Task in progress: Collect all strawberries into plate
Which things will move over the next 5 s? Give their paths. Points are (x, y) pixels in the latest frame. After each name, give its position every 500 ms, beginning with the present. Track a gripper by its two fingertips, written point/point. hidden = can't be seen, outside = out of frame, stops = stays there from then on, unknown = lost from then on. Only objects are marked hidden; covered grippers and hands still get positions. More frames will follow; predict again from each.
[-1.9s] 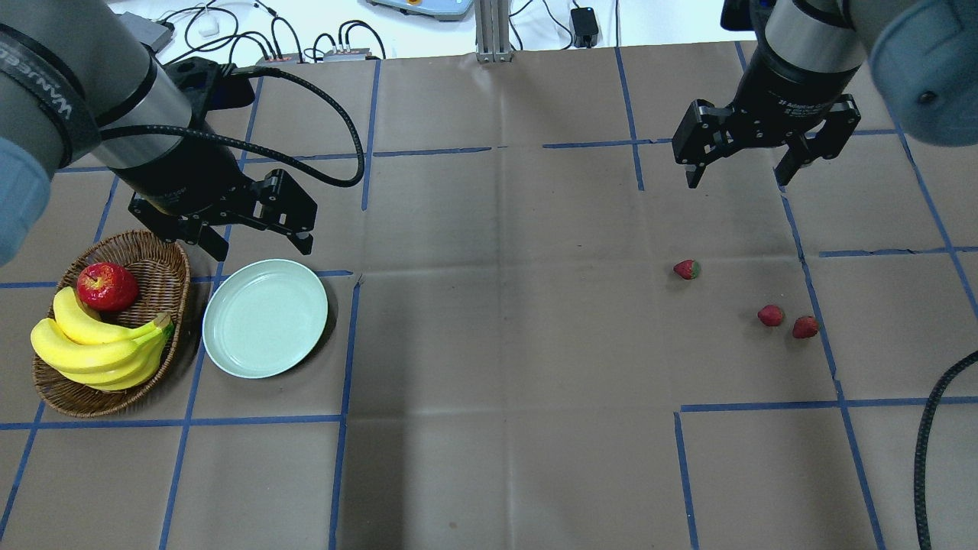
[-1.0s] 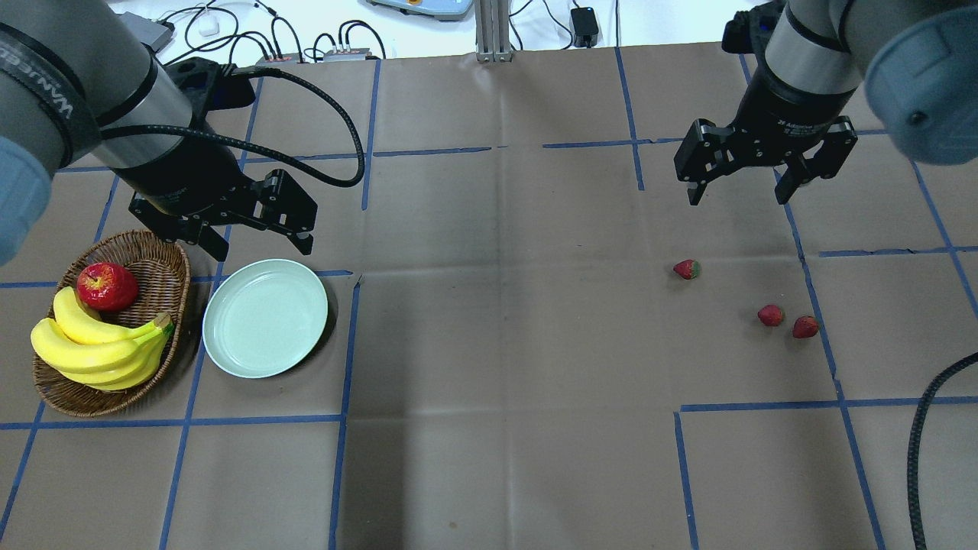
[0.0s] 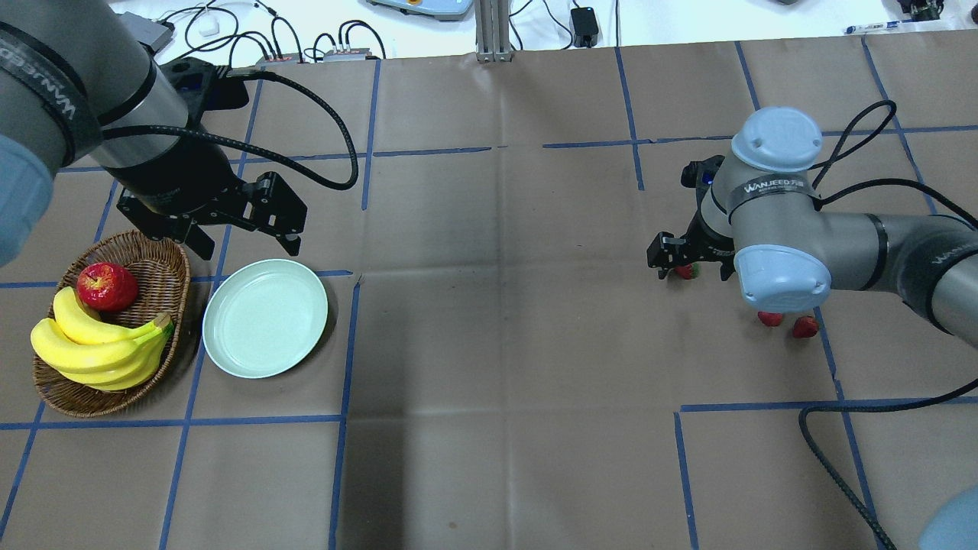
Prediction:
red strawberry: (688, 269) (688, 269) (688, 262) (689, 254) (678, 247) (599, 241) (524, 267) (492, 268) stops
robot's left gripper: (215, 253)/(294, 249) (208, 254)/(288, 250) (207, 255)/(287, 252) (208, 256)/(288, 253) (207, 255)/(287, 252) (207, 255)/(287, 252) (208, 255)/(288, 252) (209, 256)/(289, 252) (211, 258)/(290, 254) (231, 274)/(306, 270) (299, 253)/(366, 250)
robot's right gripper: (663, 273)/(721, 275) (659, 270)/(714, 273) (667, 271)/(702, 273) (673, 267)/(694, 268) (674, 246)/(695, 247) (586, 244)/(607, 246) (496, 279)/(517, 283) (481, 269)/(502, 273) (484, 250)/(538, 260) (600, 249)/(661, 252) (711, 288)/(771, 284)

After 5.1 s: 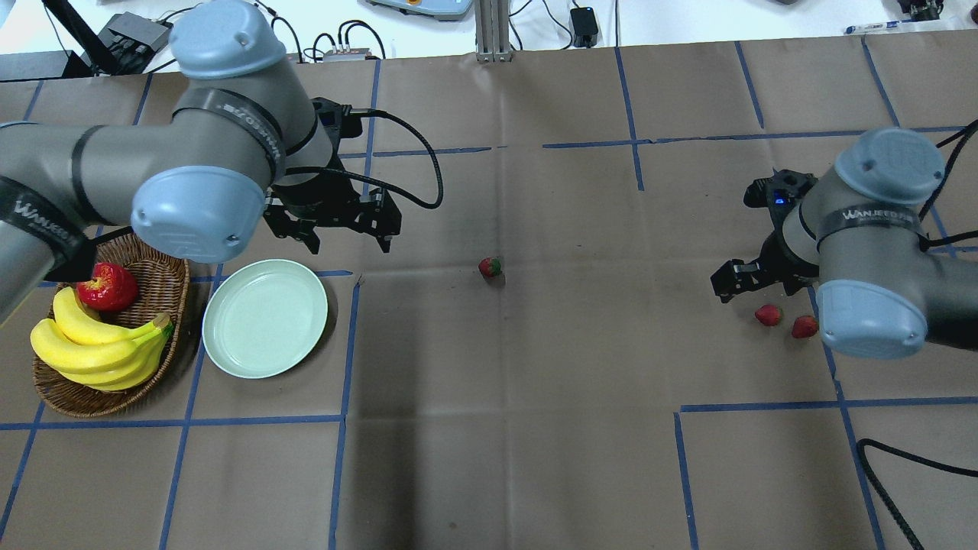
red strawberry: (491, 267) (491, 267) (491, 267) (491, 267) (490, 267) (485, 265) (435, 257) (313, 288) (250, 330) stops
red strawberry: (770, 315) (770, 315) (770, 315) (767, 315) (766, 309) (768, 292) (743, 261) (641, 247) (524, 257) (499, 259) (495, 263)
robot's left gripper: (317, 249)/(382, 247) (379, 248)/(436, 247) (423, 246)/(477, 246) (448, 257)/(501, 255) (458, 265)/(504, 262) (476, 268)/(497, 266) (425, 251)/(447, 250) (298, 291)/(320, 297) (242, 330)/(263, 335) (237, 333)/(259, 339) (224, 318)/(276, 331)
robot's right gripper: (722, 295)/(782, 290) (730, 320)/(785, 313) (729, 327)/(782, 321) (741, 324)/(767, 321) (747, 316)/(766, 314) (753, 298)/(773, 295) (738, 263)/(759, 261) (624, 254)/(645, 255) (516, 262)/(535, 263) (490, 263)/(508, 265) (478, 255)/(512, 259)

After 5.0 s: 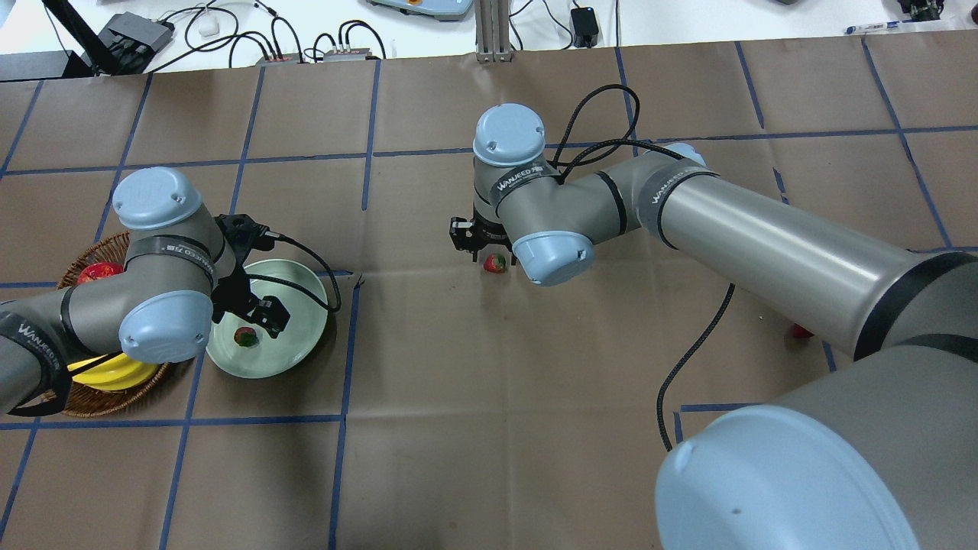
red strawberry: (495, 263) (495, 267) (495, 271) (495, 272) (495, 272) (495, 272) (481, 272) (457, 259) (341, 267) (268, 300) (250, 310)
red strawberry: (805, 327) (805, 327) (805, 327) (805, 327) (805, 327) (805, 327) (805, 327) hidden hidden hidden (677, 245)
robot's left gripper: (222, 319)/(275, 332) (260, 294)/(313, 302) (341, 277)/(396, 276) (429, 261)/(483, 256) (460, 256)/(511, 252) (466, 265)/(506, 262) (477, 269)/(495, 268) (457, 253)/(474, 253) (336, 258)/(354, 263) (255, 294)/(271, 301) (237, 298)/(269, 309)
robot's right gripper: (479, 256)/(512, 260) (482, 237)/(537, 243) (611, 222)/(674, 222) (750, 273)/(815, 267) (797, 323)/(857, 314) (787, 331)/(843, 324) (783, 332)/(836, 327) (796, 332)/(819, 330) (802, 320)/(824, 318) (768, 282)/(792, 281) (650, 246)/(673, 247)

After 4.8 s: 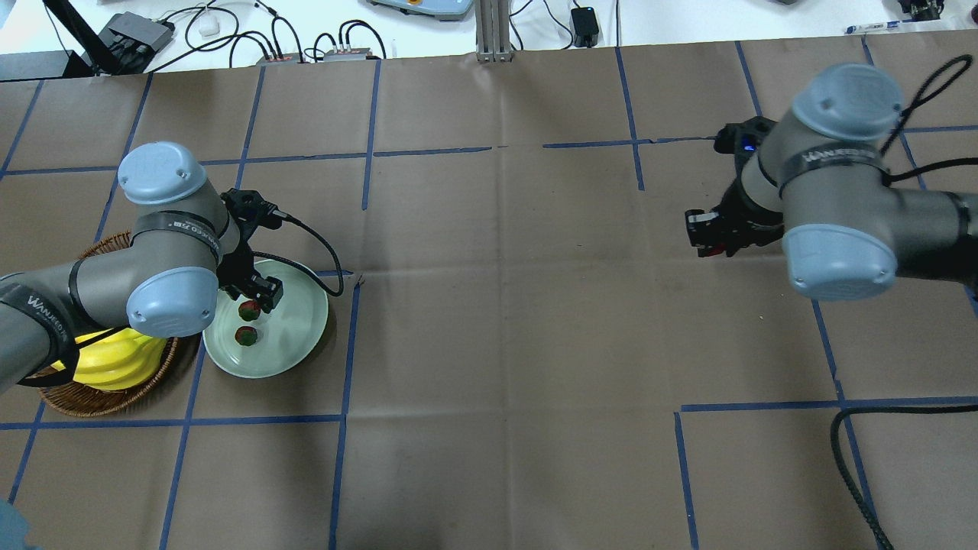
red strawberry: (714, 244) (605, 245) (502, 246) (496, 251) (493, 255) (492, 255) (492, 255) (492, 255) (492, 255) (486, 249) hidden
robot's left gripper: (243, 299)/(264, 307) (243, 297)/(278, 308) (282, 291)/(319, 296) (330, 282)/(369, 281) (359, 283)/(404, 277) (391, 279)/(444, 268) (459, 262)/(511, 251) (477, 263)/(525, 254) (469, 262)/(515, 254) (480, 259)/(502, 255) (422, 243)/(445, 243)
robot's right gripper: (699, 251)/(723, 251) (554, 245)/(576, 246) (493, 254)/(513, 255) (484, 246)/(520, 249) (533, 206)/(591, 210) (633, 184)/(702, 185) (672, 202)/(751, 199) (684, 198)/(767, 195) (692, 200)/(777, 196) stops

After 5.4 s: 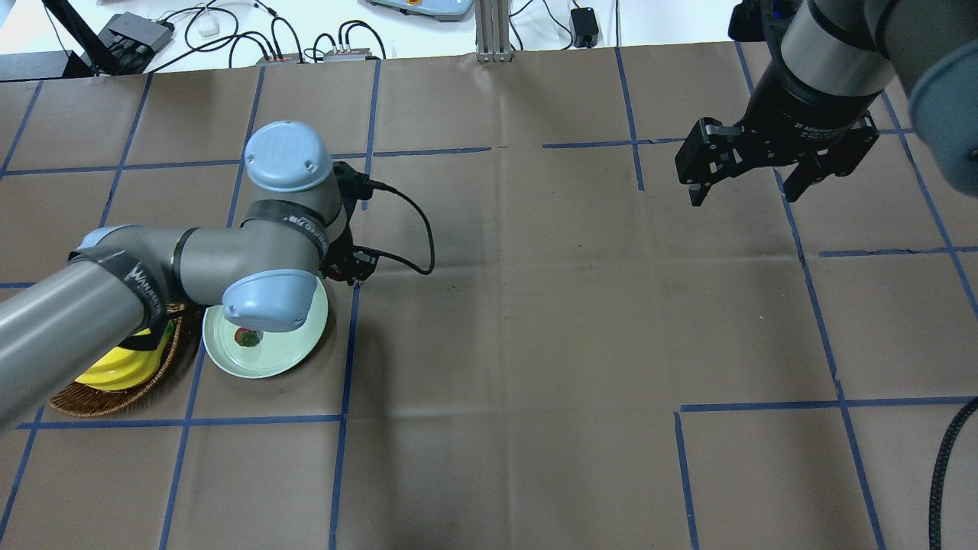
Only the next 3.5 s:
red strawberry: hidden (281, 324) (289, 308) (295, 295) stops
robot's left gripper: (328, 274)/(351, 279) (262, 320)/(285, 326) (262, 313)/(310, 323) (284, 278)/(346, 282) (280, 222)/(363, 225) (249, 235)/(337, 236) (226, 241)/(314, 239) (207, 243)/(295, 236)
robot's right gripper: (696, 198)/(782, 196) (696, 198)/(783, 195) (696, 198)/(783, 195) (696, 203)/(782, 201) (694, 207)/(780, 204) (691, 211)/(775, 208) stops

